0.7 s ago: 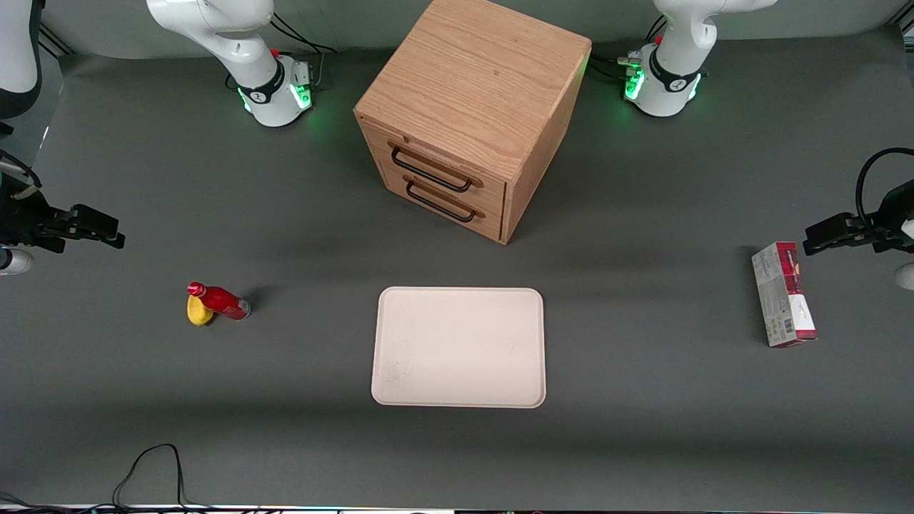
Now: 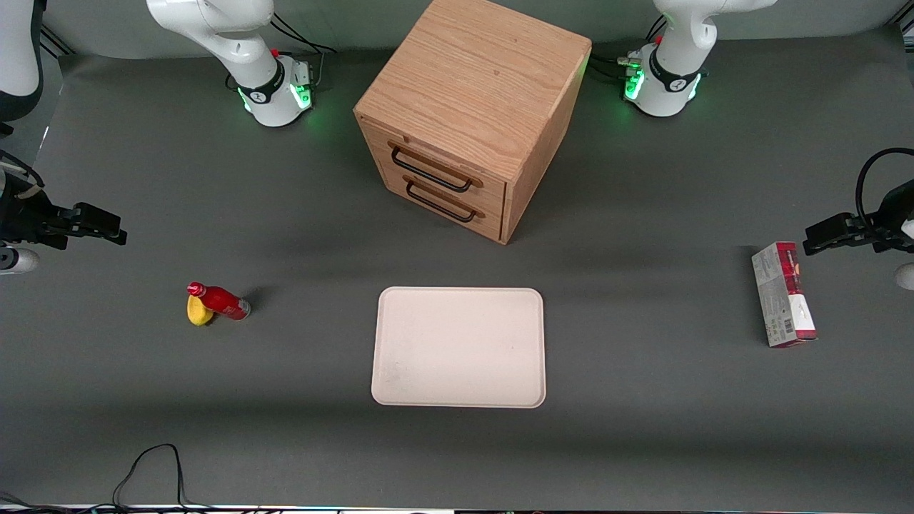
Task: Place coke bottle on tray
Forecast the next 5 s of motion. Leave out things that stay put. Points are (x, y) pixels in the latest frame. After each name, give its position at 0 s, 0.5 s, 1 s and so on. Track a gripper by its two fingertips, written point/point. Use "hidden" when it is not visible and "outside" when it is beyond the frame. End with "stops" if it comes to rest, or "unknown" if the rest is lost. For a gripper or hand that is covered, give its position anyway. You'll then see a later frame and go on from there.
red coke bottle: (220, 301) (220, 301) (220, 301) (220, 301) (220, 301) (220, 301) (219, 302) (189, 291) (213, 293) (258, 301) (303, 310)
gripper: (70, 244)/(124, 240) (69, 234)/(121, 228) (100, 252)/(149, 245) (148, 283)/(192, 277) (179, 294)/(220, 288) (185, 297)/(219, 292) (196, 298)/(211, 296) (168, 293)/(184, 291) (82, 246)/(102, 243) (126, 269)/(146, 264) (295, 301)/(314, 295)

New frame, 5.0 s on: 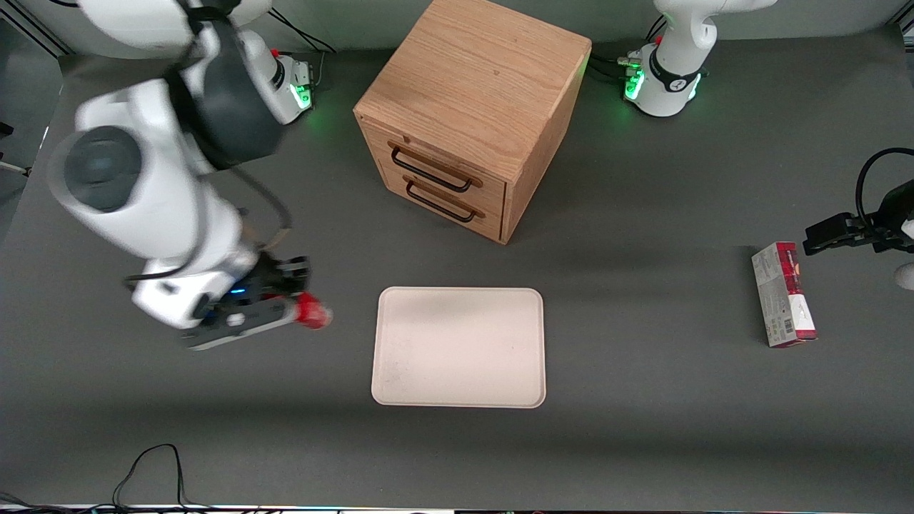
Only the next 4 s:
red coke bottle: (300, 308) (335, 328) (371, 348) (394, 361) stops
gripper: (281, 303)/(301, 297) (351, 306)/(369, 299) (377, 352)/(393, 346) (383, 361)/(397, 355) (367, 366)/(407, 350) (321, 317)/(374, 297) (204, 273)/(263, 262) (100, 246)/(153, 243) (83, 239)/(136, 237)

